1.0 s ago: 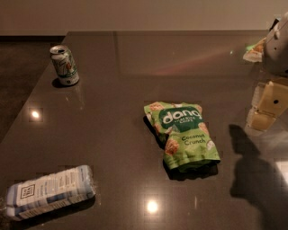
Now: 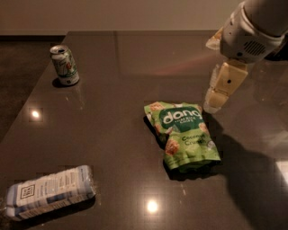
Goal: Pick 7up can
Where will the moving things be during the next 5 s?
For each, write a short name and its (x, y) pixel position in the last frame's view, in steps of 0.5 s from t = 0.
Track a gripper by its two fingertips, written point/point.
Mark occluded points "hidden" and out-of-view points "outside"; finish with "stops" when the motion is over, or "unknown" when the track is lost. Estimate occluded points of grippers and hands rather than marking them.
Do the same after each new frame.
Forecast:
green and white 7up can: (64, 66) (64, 66) (64, 66) (64, 66) (64, 66) (64, 66) (64, 66) (64, 66) (64, 66) (66, 59) (63, 52)
robot gripper: (210, 111)/(208, 45) (173, 99)/(180, 43) (135, 87)/(152, 41) (107, 82)/(130, 40) (84, 81)/(111, 41) (68, 80)/(97, 43) (59, 78)/(88, 44) (54, 76)/(82, 44) (54, 73)/(77, 48) (61, 66)/(70, 53) (58, 58)/(67, 45)

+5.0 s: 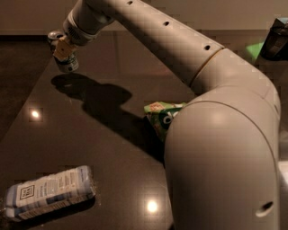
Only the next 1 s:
green and white 7up can: (63, 52) (59, 38) (55, 24)
robot gripper: (58, 58)/(67, 45) (53, 46)/(63, 33) (50, 33)/(60, 19)

